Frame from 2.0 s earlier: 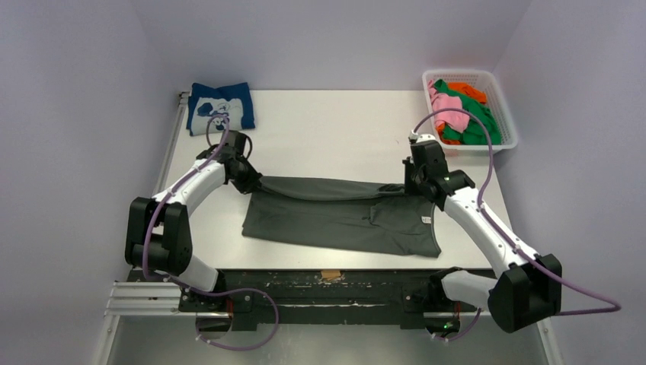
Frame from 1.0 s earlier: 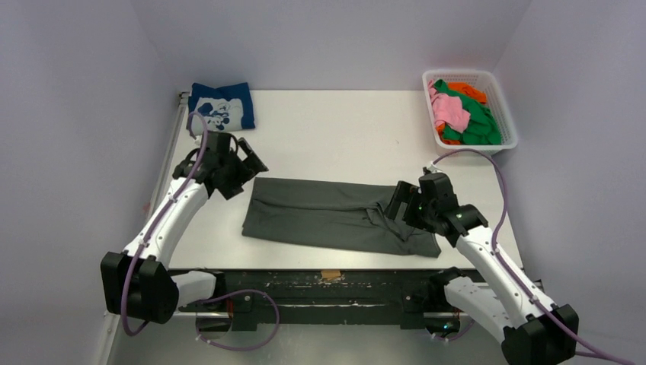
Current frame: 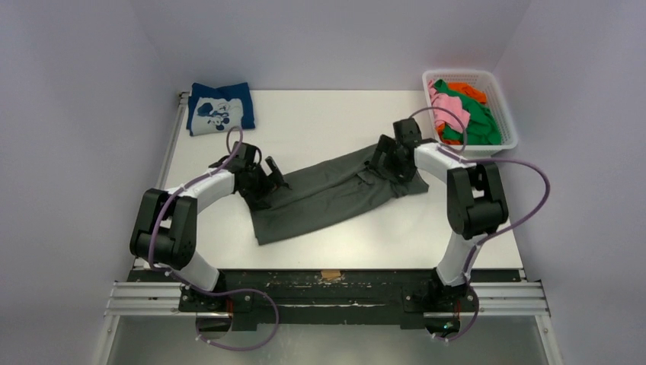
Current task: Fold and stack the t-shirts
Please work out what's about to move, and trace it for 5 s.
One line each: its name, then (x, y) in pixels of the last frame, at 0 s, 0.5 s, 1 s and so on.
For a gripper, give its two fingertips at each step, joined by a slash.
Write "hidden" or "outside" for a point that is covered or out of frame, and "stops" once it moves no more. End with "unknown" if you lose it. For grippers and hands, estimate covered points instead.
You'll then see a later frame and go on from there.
dark gray t-shirt: (331, 194) (325, 172) (322, 171) (322, 171) (322, 171) (322, 172) (321, 177) (321, 173) (323, 159) stops
robot's left gripper: (271, 206)/(290, 189) (302, 218)/(321, 201) (317, 219)/(339, 206) (269, 223)/(294, 214) (280, 243)/(292, 240) (292, 241)/(292, 241) (284, 247)/(284, 247) (294, 201)/(294, 201) (297, 160)/(297, 160) (293, 152)/(306, 148) (276, 180)/(300, 172)
robot's right gripper: (372, 167)/(394, 177) (335, 119)/(354, 121) (315, 117)/(336, 115) (349, 155)/(373, 154) (342, 242)/(359, 241) (338, 242)/(342, 242) (345, 262)/(345, 262) (340, 207)/(340, 207) (347, 162)/(347, 162) (342, 154)/(356, 156) (334, 162)/(352, 161)

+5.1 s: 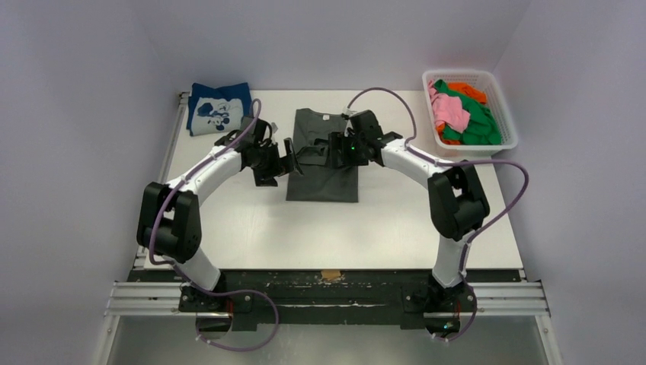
dark gray t-shirt: (323, 156) (325, 155) (326, 152) (326, 152) (326, 152) (324, 158) (318, 177) (318, 175) (319, 167) stops
robot's left gripper: (279, 184)/(302, 174) (294, 181)/(314, 171) (296, 188)/(316, 178) (285, 194)/(304, 186) (295, 193)/(299, 191) (296, 196)/(296, 196) (285, 205)/(285, 205) (283, 160)/(283, 160) (283, 144)/(283, 144) (281, 141)/(283, 140) (269, 156)/(291, 144)
robot's right gripper: (326, 165)/(344, 164) (312, 167)/(329, 164) (312, 123)/(329, 123) (339, 148)/(358, 148) (351, 189)/(362, 190) (355, 196)/(355, 196) (356, 207)/(356, 207) (352, 153)/(352, 153) (352, 138)/(352, 138) (345, 136)/(348, 136) (344, 137)/(366, 140)

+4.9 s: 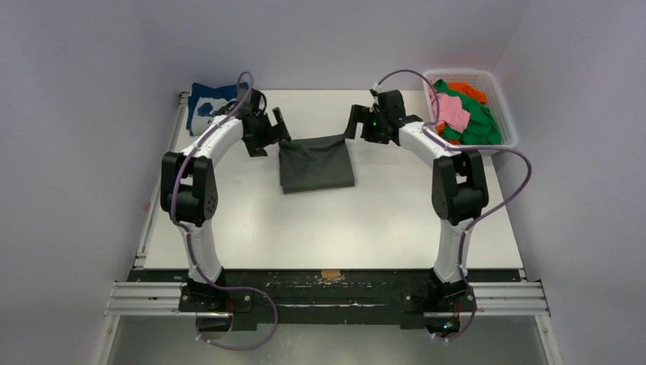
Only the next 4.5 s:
dark gray t-shirt: (317, 163) (317, 163) (319, 162) (301, 149) (275, 121) (242, 97) (234, 94) (226, 99) (218, 104) (217, 105)
robot's left gripper: (268, 154)/(291, 142) (285, 172)/(302, 163) (299, 168)/(299, 168) (281, 138)/(281, 138) (250, 102)/(251, 102) (226, 81)/(226, 81) (214, 85)/(214, 85) (183, 92)/(205, 89) (183, 86)/(210, 77) (249, 138)/(275, 132)
robot's right gripper: (344, 135)/(366, 139) (346, 158)/(367, 161) (353, 156)/(375, 157) (365, 151)/(390, 152) (373, 147)/(399, 148) (373, 147)/(399, 148) (373, 148)/(399, 149) (373, 151)/(399, 152) (379, 146)/(406, 149) (401, 154)/(428, 164)

